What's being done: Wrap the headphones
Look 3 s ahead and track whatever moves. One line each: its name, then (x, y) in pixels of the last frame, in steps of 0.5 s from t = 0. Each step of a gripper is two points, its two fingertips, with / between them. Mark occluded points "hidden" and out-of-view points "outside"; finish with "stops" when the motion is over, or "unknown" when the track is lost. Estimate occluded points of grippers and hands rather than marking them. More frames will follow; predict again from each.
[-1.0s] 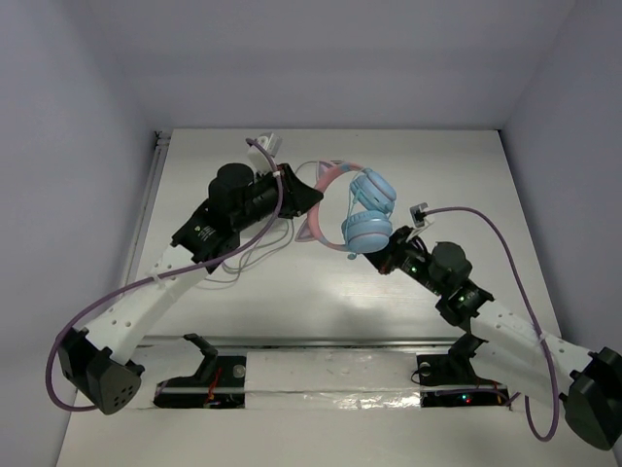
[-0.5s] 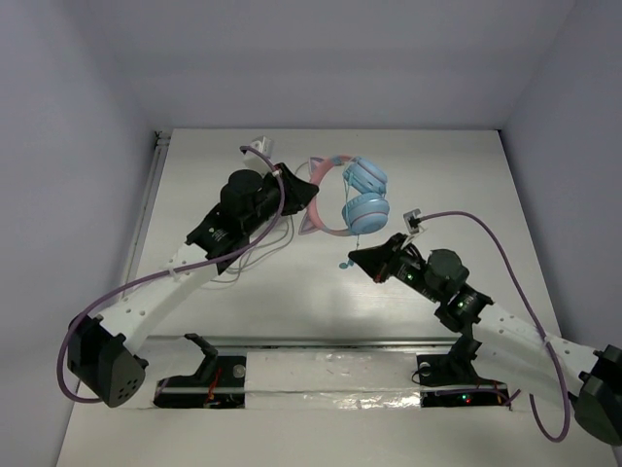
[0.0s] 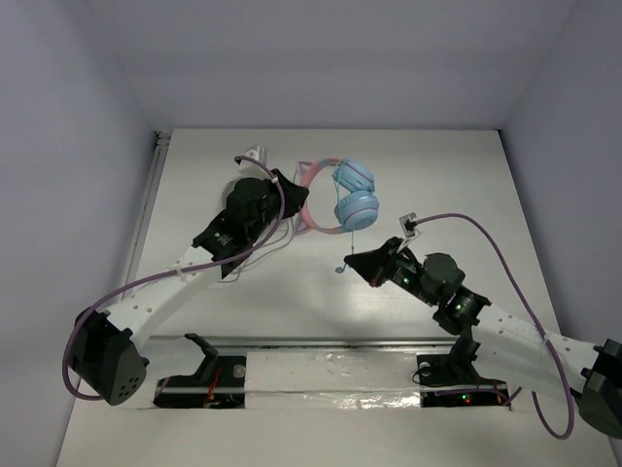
pink and blue cat-ear headphones: (341, 197) (341, 207) (341, 215) (344, 225) (346, 247) (349, 258) (358, 258)
robot's left gripper: (301, 189)/(306, 188) (300, 205)/(305, 204) (306, 216)/(311, 215) (309, 225)/(313, 224) (311, 239)/(315, 238) (314, 252)/(319, 251) (318, 251)/(323, 250)
robot's right gripper: (344, 259)/(344, 259) (332, 263)/(332, 263) (325, 254)/(325, 254) (332, 238)/(332, 238) (333, 233)/(336, 238) (335, 224)/(341, 231) (388, 210)/(395, 216)

